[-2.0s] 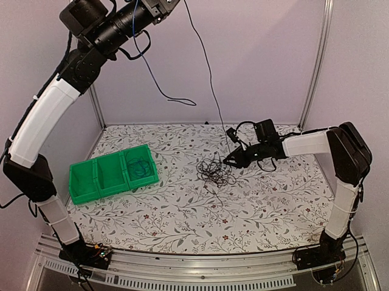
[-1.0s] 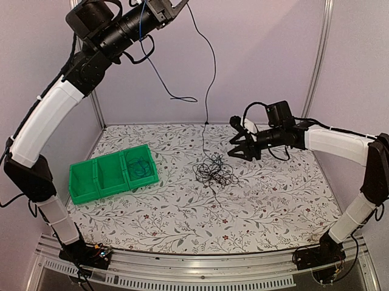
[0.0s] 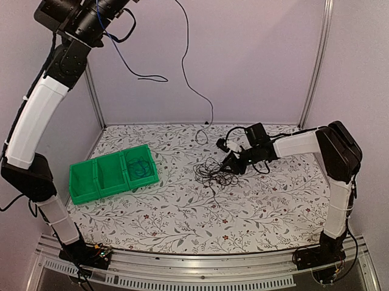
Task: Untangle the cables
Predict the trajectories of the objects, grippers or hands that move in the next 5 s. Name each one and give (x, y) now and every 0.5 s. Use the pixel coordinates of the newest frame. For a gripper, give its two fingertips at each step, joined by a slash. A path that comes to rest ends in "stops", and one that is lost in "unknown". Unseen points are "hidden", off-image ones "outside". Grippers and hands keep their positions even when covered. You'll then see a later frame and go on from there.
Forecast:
dark blue cable: (159, 55) (172, 86) (181, 84) (178, 91) (176, 90) (176, 86) (172, 85) (144, 111) (109, 116) (83, 113) (77, 124)
robot's left gripper: outside outside (194, 1)/(194, 1) (198, 1)/(198, 1) outside outside outside (123, 44)/(123, 44) (94, 41)/(94, 41) (58, 28)/(58, 28) (51, 44)/(51, 44)
robot's right gripper: (220, 170)/(223, 164) (225, 154)/(229, 144) (207, 126)/(210, 111) (206, 135)/(206, 122) (199, 160)/(197, 147) (211, 161)/(212, 161) (214, 165)/(214, 165) (194, 141)/(196, 134) (194, 146)/(195, 136) (201, 159)/(203, 148) (204, 165)/(206, 155)

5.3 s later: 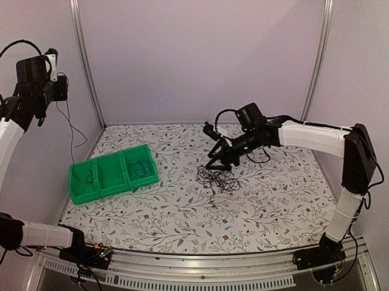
dark blue cable: (74, 132) (75, 149) (77, 165) (82, 177) (85, 181) stops
robot's left gripper: (58, 83)/(58, 83) (66, 120)/(66, 120) (60, 133)/(60, 133) (71, 154)/(71, 154) (82, 167)/(82, 167) (78, 171)/(81, 170) (71, 161)/(79, 157) (79, 150)/(83, 147) (100, 174)/(112, 170) (90, 184)/(99, 185) (92, 183)/(92, 183)
robot's right gripper: (207, 167)/(210, 157) (208, 170)/(211, 160) (211, 175)/(213, 164) (213, 177)/(216, 166) (215, 178)/(217, 167) (215, 178)/(217, 167) (215, 178)/(217, 166) (213, 177)/(216, 165) stops

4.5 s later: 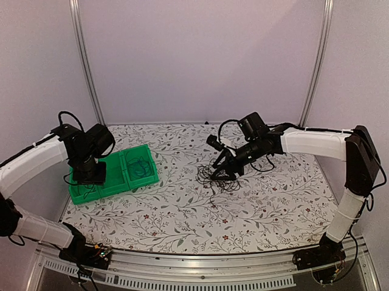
thin black cable: (216, 173) (216, 173) (216, 173) (216, 173) (216, 173) (216, 173) (216, 173) (216, 173) (216, 173) (217, 161) (217, 150)
robot's left gripper: (90, 183)/(100, 183) (91, 184)/(93, 184) (80, 171)/(80, 171) (90, 176)/(90, 176) (85, 167)/(91, 166) (90, 145)/(99, 144) (175, 123)/(183, 126) (203, 139)/(211, 143) (196, 143)/(205, 147) (199, 138)/(208, 141) (210, 128)/(218, 131)
robot's right gripper: (212, 178)/(214, 167) (212, 178)/(214, 168) (212, 178)/(214, 168) (215, 183)/(217, 172) (218, 162)/(221, 153) (222, 157)/(226, 149) (231, 151)/(236, 147) (225, 161)/(232, 159) (225, 161)/(227, 161) (225, 140)/(225, 140) (223, 115)/(223, 115)

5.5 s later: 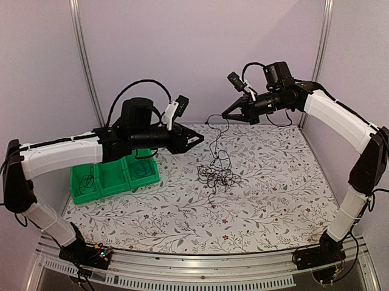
thin black cable: (219, 150) (218, 150) (217, 149) (201, 141) (133, 128) (196, 121) (188, 126) (210, 132) (206, 128) (210, 126) (222, 114)
robot's left gripper: (196, 134)/(203, 138) (207, 157)/(213, 167) (222, 167)/(224, 178) (191, 152)/(191, 152) (141, 93)/(141, 93) (169, 80)/(169, 80) (195, 90)/(195, 90) (197, 95)/(202, 97) (210, 114)/(213, 116) (195, 114)/(195, 114) (186, 124)/(190, 122)
robot's right gripper: (223, 116)/(223, 116) (223, 116)/(223, 116) (224, 116)/(224, 116) (242, 110)/(242, 110) (257, 130)/(257, 130) (228, 114)/(232, 107) (211, 106)/(212, 95) (204, 104)/(204, 103) (209, 96)/(209, 96) (213, 94)/(213, 93) (222, 80)/(222, 80)

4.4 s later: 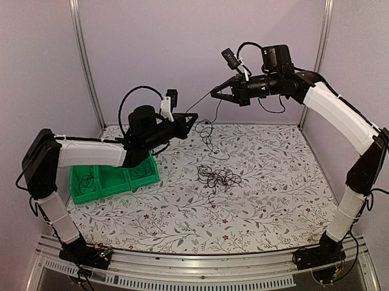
thin black cable: (208, 128) (220, 115) (234, 134) (227, 125) (230, 140) (228, 141) (224, 144) (212, 144) (180, 144) (121, 143) (89, 167)
robot's left gripper: (195, 116)/(195, 116) (187, 122)/(191, 121) (184, 130)/(186, 129) (180, 111)/(187, 112) (217, 127)/(222, 134) (212, 130)/(219, 140) (223, 129)/(226, 133) (227, 123)/(227, 123) (187, 111)/(187, 111) (118, 94)/(118, 94) (79, 118)/(79, 118)
robot's right gripper: (212, 94)/(212, 94) (221, 82)/(221, 82) (229, 69)/(229, 69) (227, 79)/(227, 79) (225, 83)/(225, 83) (225, 88)/(225, 88) (222, 91)/(222, 91) (222, 90)/(222, 89) (236, 113)/(243, 108) (235, 126)/(241, 121) (234, 128)/(240, 123)

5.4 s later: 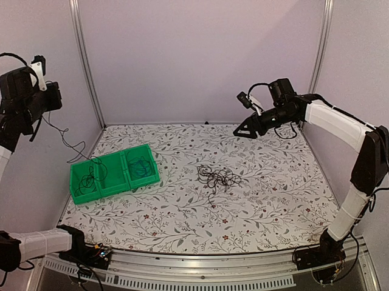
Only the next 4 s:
thin black cable: (77, 149) (65, 144) (78, 169) (84, 177) (88, 179) (87, 180) stops
robot's left gripper: (56, 90)/(56, 90) (52, 87)/(52, 87) (66, 124)/(66, 124) (76, 148)/(76, 148) (95, 148)/(95, 148) (86, 163)/(86, 163) (91, 174)/(91, 174) (91, 173)/(95, 172) (83, 164)/(92, 159)
robot's right gripper: (235, 134)/(241, 129) (235, 135)/(241, 130) (237, 139)/(243, 133) (239, 143)/(245, 137) stops

